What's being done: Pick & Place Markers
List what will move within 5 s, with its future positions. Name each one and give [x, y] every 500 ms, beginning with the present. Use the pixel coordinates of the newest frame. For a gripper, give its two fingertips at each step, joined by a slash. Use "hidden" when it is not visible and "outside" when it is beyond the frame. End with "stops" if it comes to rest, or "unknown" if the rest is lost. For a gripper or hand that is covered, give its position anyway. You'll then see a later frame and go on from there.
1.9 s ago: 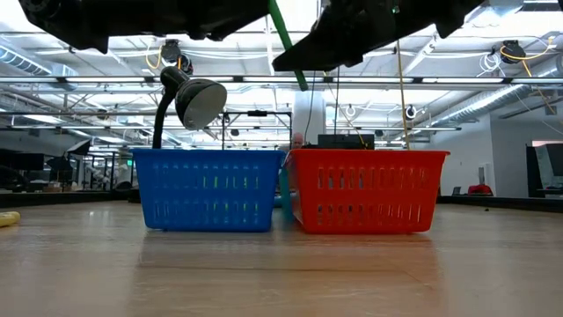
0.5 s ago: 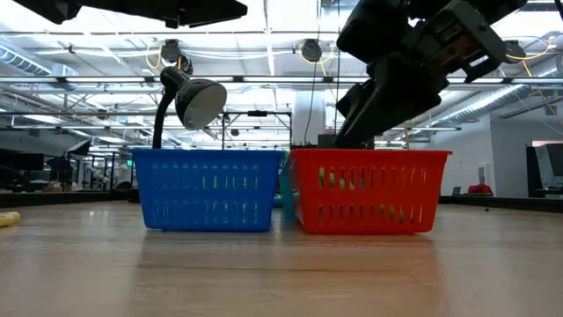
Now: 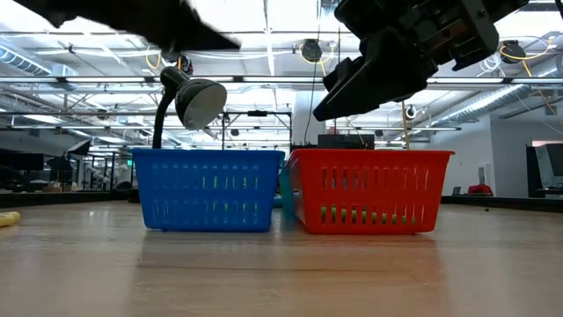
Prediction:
yellow marker: hidden hidden hidden hidden hidden [8, 228] [7, 222] [9, 219] [15, 218] [20, 216] [59, 176]
yellow marker with black lettering: [6, 218] hidden hidden hidden hidden [59, 227] [49, 228] [49, 228] [55, 226] [61, 224] [64, 222]
robot's left gripper: [237, 44]/[237, 46] [95, 136]/[39, 122] outside [33, 255]/[2, 262] [20, 264]/outside [61, 252]/outside [64, 169]/[26, 166] outside [29, 215]/outside outside outside
robot's right gripper: [332, 108]/[322, 114] [321, 94]/[312, 100] stops

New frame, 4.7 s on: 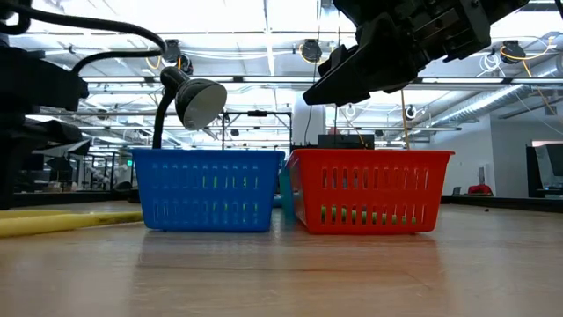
yellow marker: [22, 216] [84, 150] [146, 85] [208, 19] [224, 17] [219, 14] [225, 19] [241, 37] [283, 99] [324, 160] [356, 206]
robot's left gripper: outside [27, 157]/[22, 156] outside [213, 10]/[211, 10] [230, 1]/outside outside [226, 2]/outside [231, 15]/[223, 6] [211, 35]/[206, 29] [210, 46]/[206, 43] [210, 47]/[206, 44]
robot's right gripper: [320, 92]/[311, 98] [318, 93]/[309, 99] [297, 92]/[294, 93] outside outside outside outside outside [339, 38]/[335, 44] [341, 66]/[332, 80] [332, 33]/[318, 48]

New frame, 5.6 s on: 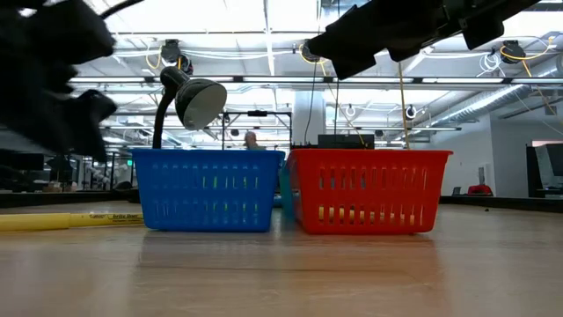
yellow marker with black lettering: [69, 221] [69, 221] [70, 220] [80, 150] [100, 76] [151, 53] [203, 29] [240, 25] [268, 35] [297, 45] [345, 70]
robot's left gripper: [109, 160]/[72, 152] [74, 230]/[24, 241] [40, 242]/[16, 250] outside [117, 50]/[114, 49] outside outside outside [266, 4]/[262, 1] [272, 48]/[270, 45] [238, 53]/[242, 53]
robot's right gripper: [329, 32]/[315, 45] [324, 38]/[311, 50] [324, 40]/[312, 51] [324, 40]/[312, 51] [313, 52]/[305, 60] outside outside outside outside outside [304, 67]/[303, 68]

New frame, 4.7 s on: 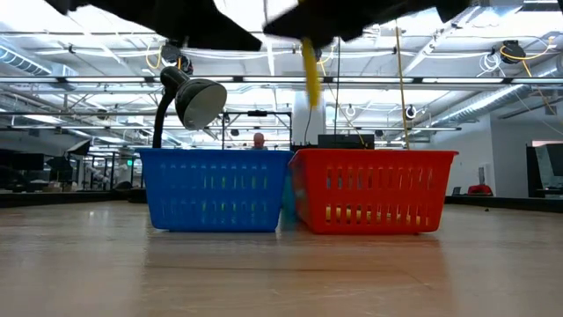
yellow marker with black lettering: [308, 48] [349, 86] [362, 146] [373, 200] [373, 204] [373, 207] stops
robot's left gripper: [257, 47]/[259, 47] [234, 67]/[239, 66] [231, 74]/[237, 74] [228, 81]/[233, 81] [239, 32]/[238, 26] [216, 53]/[217, 43] [213, 64]/[217, 57] [210, 50]/[216, 45] [209, 57]/[215, 53] [209, 60]/[215, 54] [216, 76]/[219, 60]
robot's right gripper: [269, 26]/[269, 26] [313, 84]/[312, 85] [320, 93]/[316, 98] [309, 35]/[301, 46] [303, 44]/[299, 49] [314, 77]/[319, 76] [328, 147]/[336, 146] [345, 189]/[350, 187] [348, 205]/[353, 205] [355, 207]/[356, 207] [335, 133]/[337, 132]

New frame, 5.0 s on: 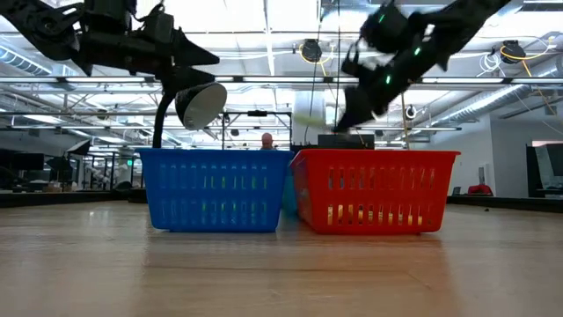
pale yellow highlighter: [320, 125] [310, 43] [310, 32] [296, 32] [251, 53] [212, 100] [209, 174] [213, 211] stops
robot's left gripper: [216, 76]/[219, 60] [261, 32]/[258, 14] [315, 14]/outside [314, 24]/[315, 21] [258, 30]/[257, 24] [238, 107]/[237, 99] [233, 109]/[223, 87] [235, 29]/[228, 9] [245, 15]/[244, 5] [240, 37]/[241, 29] [238, 42]/[240, 36]
robot's right gripper: [335, 133]/[337, 132] [318, 40]/[318, 43] [313, 42]/[313, 45] [313, 45]/[313, 48] [315, 52]/[316, 58] [315, 46]/[315, 52] [315, 48]/[316, 55] [315, 53]/[317, 59] [320, 108]/[327, 109] [312, 154]/[318, 154] [304, 172]/[309, 173]

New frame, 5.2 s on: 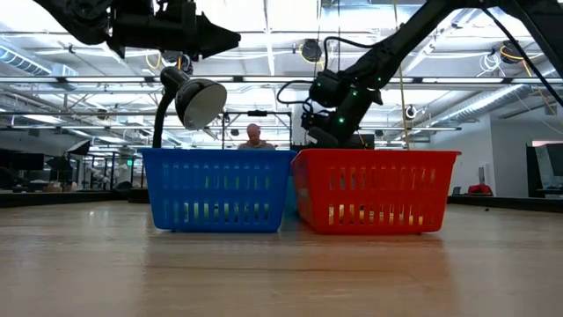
pink marker: hidden hidden hidden hidden hidden hidden [278, 99] [264, 73] [258, 56] [248, 39] [243, 28]
robot's left gripper: [238, 43]/[240, 37] [237, 46]/[239, 41] [237, 50]/[239, 45] [237, 52]/[239, 48] [237, 53]/[239, 48] [237, 54]/[239, 49] [249, 63]/[250, 59] [238, 68]/[244, 65] [249, 50]/[251, 43] [250, 46]/[252, 38] [254, 30]/[254, 27]
robot's right gripper: [311, 176]/[315, 176] [314, 200]/[319, 200] [324, 205]/[326, 205] [336, 211]/[337, 211] [326, 187]/[327, 187] [304, 144]/[304, 145] [256, 74]/[257, 76] [252, 59]/[253, 60] [247, 39]/[248, 40] [235, 17]/[236, 19] [230, 3]/[231, 5]

